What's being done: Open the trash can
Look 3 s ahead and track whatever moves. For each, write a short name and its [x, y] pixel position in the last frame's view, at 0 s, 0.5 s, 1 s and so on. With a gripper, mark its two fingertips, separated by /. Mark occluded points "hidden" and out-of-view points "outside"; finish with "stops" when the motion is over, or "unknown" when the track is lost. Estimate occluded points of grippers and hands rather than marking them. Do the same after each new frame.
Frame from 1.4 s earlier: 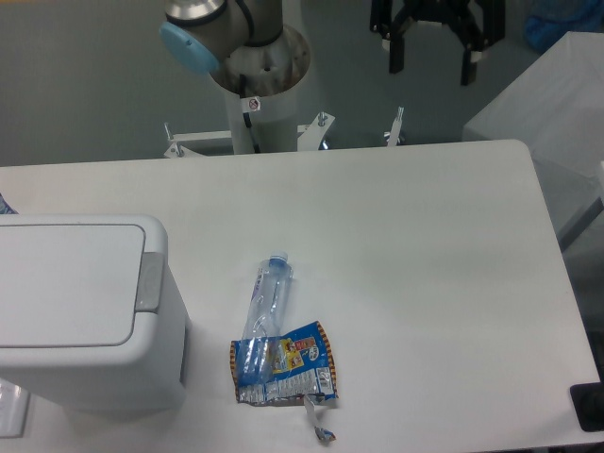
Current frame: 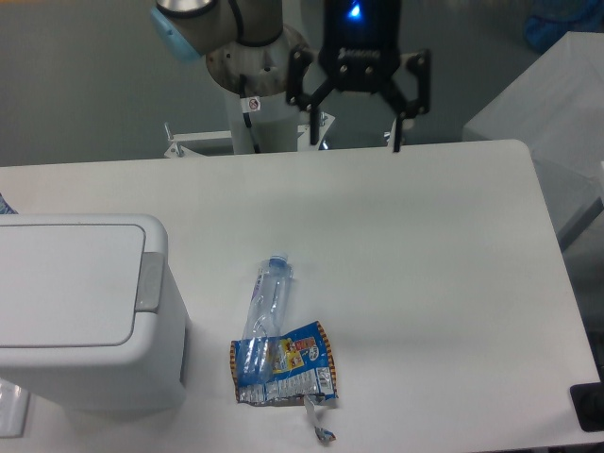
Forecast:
gripper: [397, 146]/[320, 141] [323, 207]/[247, 205] [258, 250]/[182, 252] [241, 265]/[166, 268] [236, 274]/[163, 277] [236, 276]/[163, 280] [234, 279]/[161, 282]

